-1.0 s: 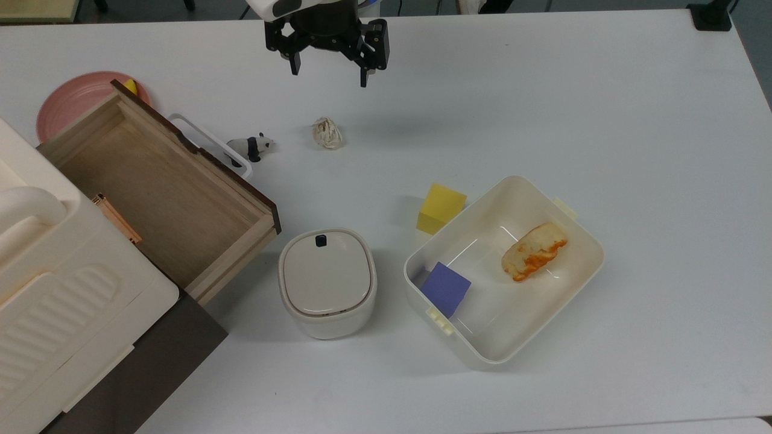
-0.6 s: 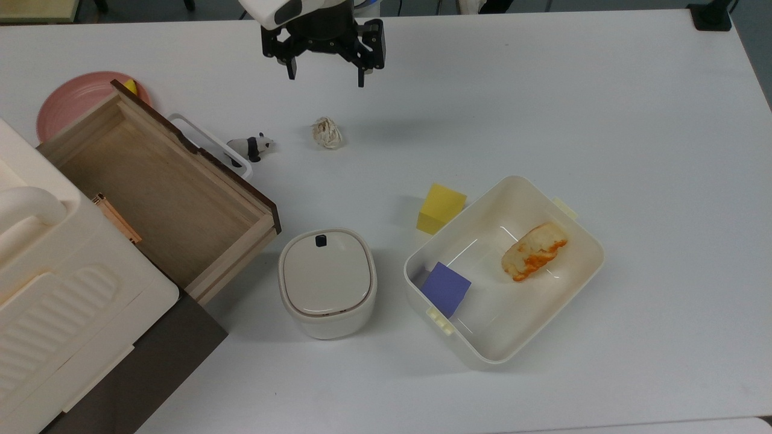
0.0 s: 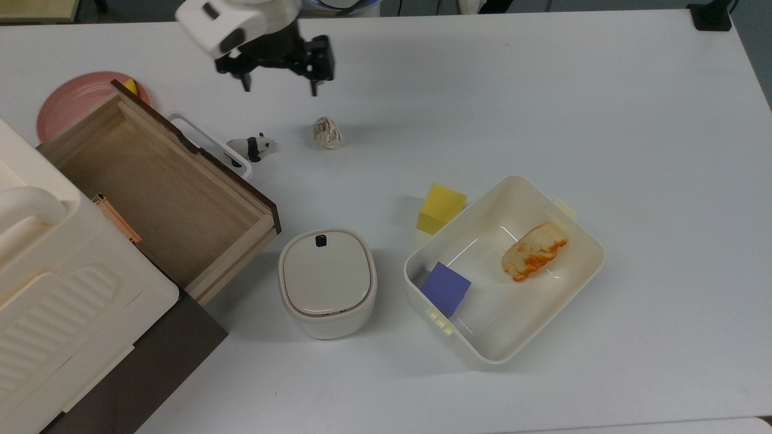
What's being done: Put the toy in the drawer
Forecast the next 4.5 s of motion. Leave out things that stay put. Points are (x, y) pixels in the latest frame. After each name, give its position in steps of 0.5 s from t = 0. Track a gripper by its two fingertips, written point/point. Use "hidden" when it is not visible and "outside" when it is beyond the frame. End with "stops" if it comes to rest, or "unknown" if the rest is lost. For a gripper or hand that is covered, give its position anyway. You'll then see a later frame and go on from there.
black and white toy panda: (250, 149) (250, 149) (250, 150) (249, 153) (254, 156) (263, 151) (270, 127) (207, 132) (183, 183) (167, 238)
gripper: (251, 88)/(312, 91) (227, 116)/(279, 128) (236, 127)/(278, 153) (244, 144)/(272, 162) (259, 155)/(260, 156) (269, 150)/(269, 150) (280, 120)/(280, 120) (230, 127)/(230, 127) (181, 156)/(198, 166) (165, 144)/(210, 168)

